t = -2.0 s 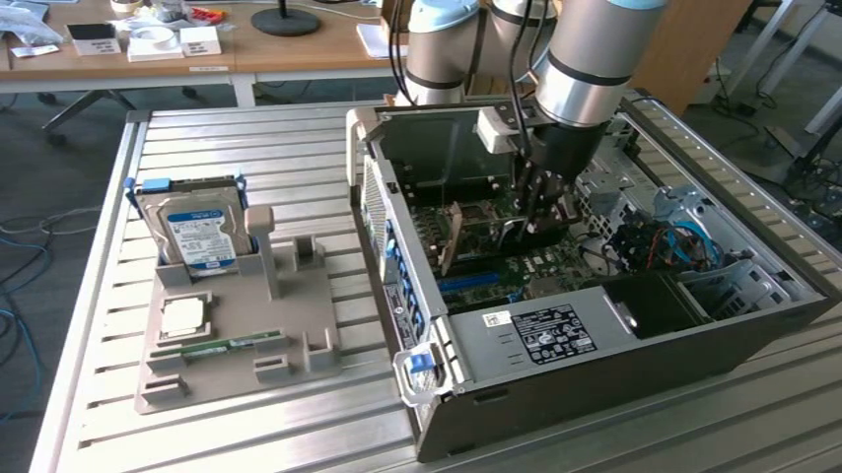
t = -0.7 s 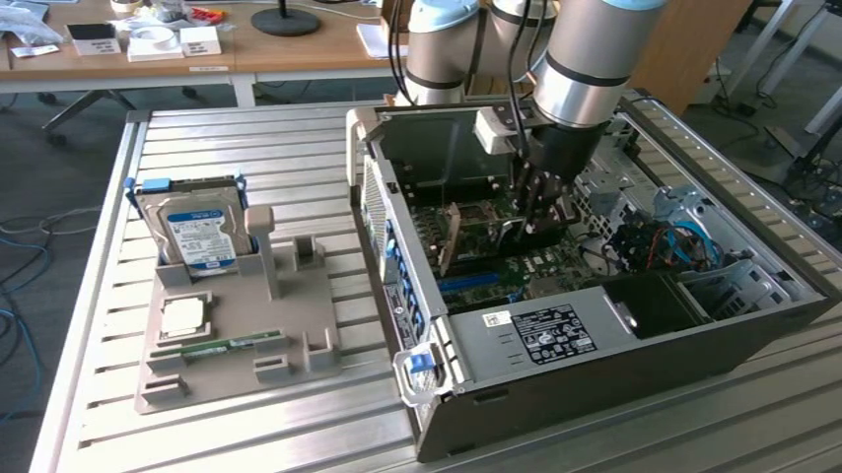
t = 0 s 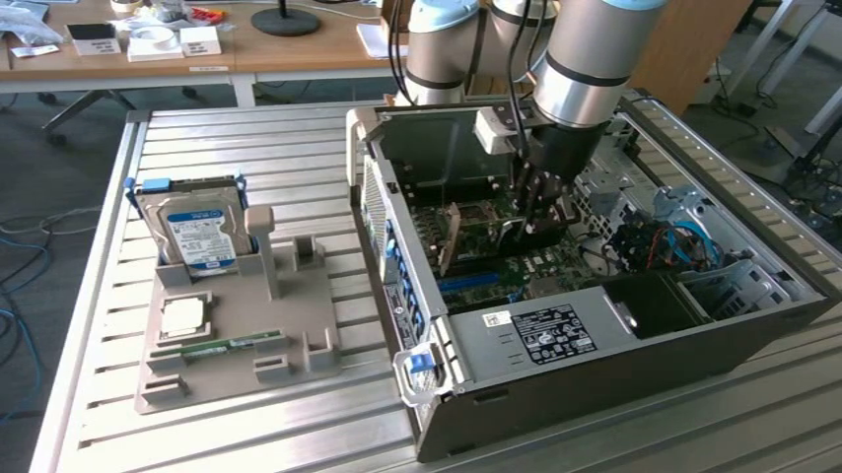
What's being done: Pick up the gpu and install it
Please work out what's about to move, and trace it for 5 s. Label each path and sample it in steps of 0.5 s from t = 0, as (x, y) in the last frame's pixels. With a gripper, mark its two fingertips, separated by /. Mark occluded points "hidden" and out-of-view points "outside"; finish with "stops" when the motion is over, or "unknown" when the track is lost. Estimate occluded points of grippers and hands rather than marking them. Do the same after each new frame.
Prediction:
graphics card with metal bracket: (504, 239) (503, 240) (502, 241) (499, 243) (497, 244) (495, 246) (493, 247) (490, 249) (487, 250) stops
gripper: (517, 228)/(523, 238) (517, 228)/(523, 238) (516, 231)/(521, 241) (514, 232)/(519, 242) (513, 235)/(519, 245) (510, 237)/(515, 247) (506, 238)/(511, 248) (502, 239)/(507, 250) (500, 241)/(505, 252) stops

